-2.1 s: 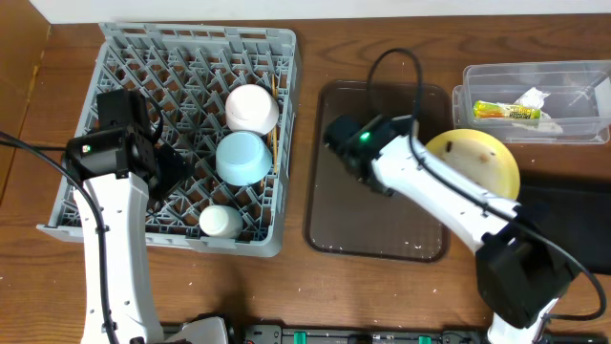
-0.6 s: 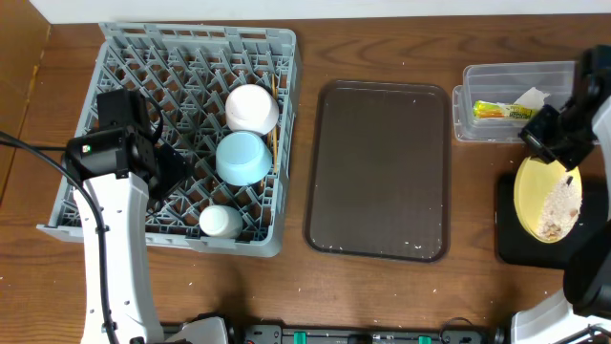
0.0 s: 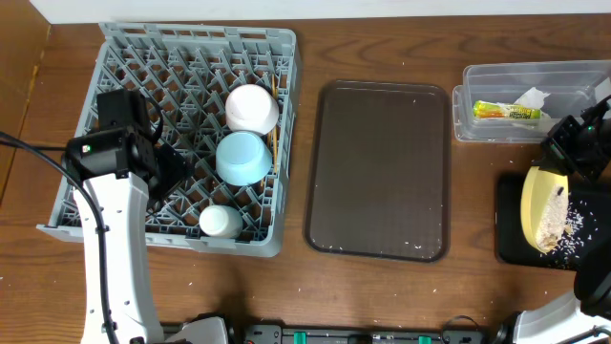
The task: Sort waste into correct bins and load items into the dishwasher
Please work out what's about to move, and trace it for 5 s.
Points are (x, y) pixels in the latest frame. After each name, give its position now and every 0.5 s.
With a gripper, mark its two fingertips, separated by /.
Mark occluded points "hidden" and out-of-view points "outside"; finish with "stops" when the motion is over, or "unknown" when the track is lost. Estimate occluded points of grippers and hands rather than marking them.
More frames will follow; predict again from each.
yellow plate: (545, 208) (536, 208) (555, 209) (554, 200) (553, 192) (552, 192) (554, 193) (559, 188) (539, 153) (458, 108) (346, 69)
right gripper: (554, 173)/(544, 169) (542, 170)/(533, 165) (563, 171)/(554, 165) (561, 165)/(553, 160) (561, 161)/(552, 156) (561, 161)/(553, 156) (566, 162)/(559, 156) (578, 161)/(571, 154) (561, 134)/(554, 127) (475, 94)/(468, 87) (351, 54)/(344, 48)

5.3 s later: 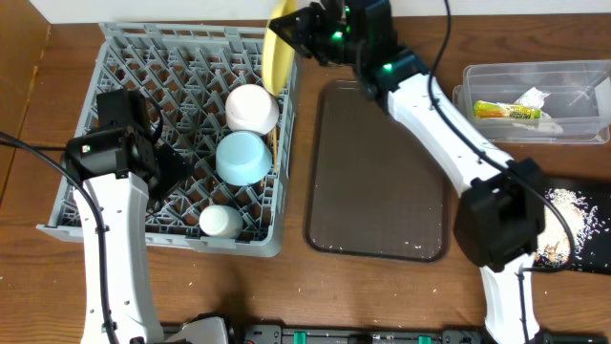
yellow plate: (278, 46) (273, 80) (274, 72) (275, 65) stops
right gripper: (277, 30)/(270, 24) (271, 62)/(263, 57) (277, 66)/(273, 56) (283, 70)/(282, 54) (385, 165)/(384, 134) (459, 244)/(456, 202) (447, 242)/(453, 208) (434, 208)/(485, 202) (455, 204)/(508, 197) (470, 199)/(525, 195) (478, 197)/(536, 194)

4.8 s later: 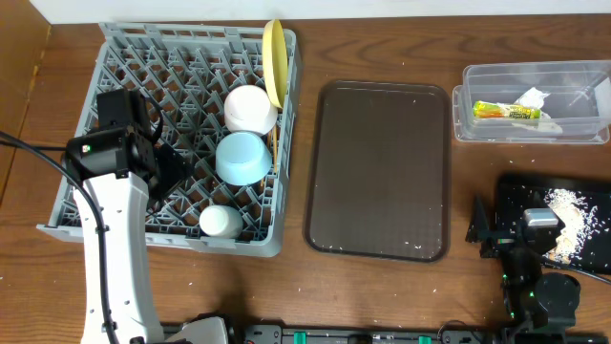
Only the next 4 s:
left gripper: (153, 178)/(191, 171) (155, 180)/(194, 172) (159, 184)/(202, 175) (184, 194)/(234, 184) (196, 198)/(249, 190) (199, 197)/(252, 194) stops

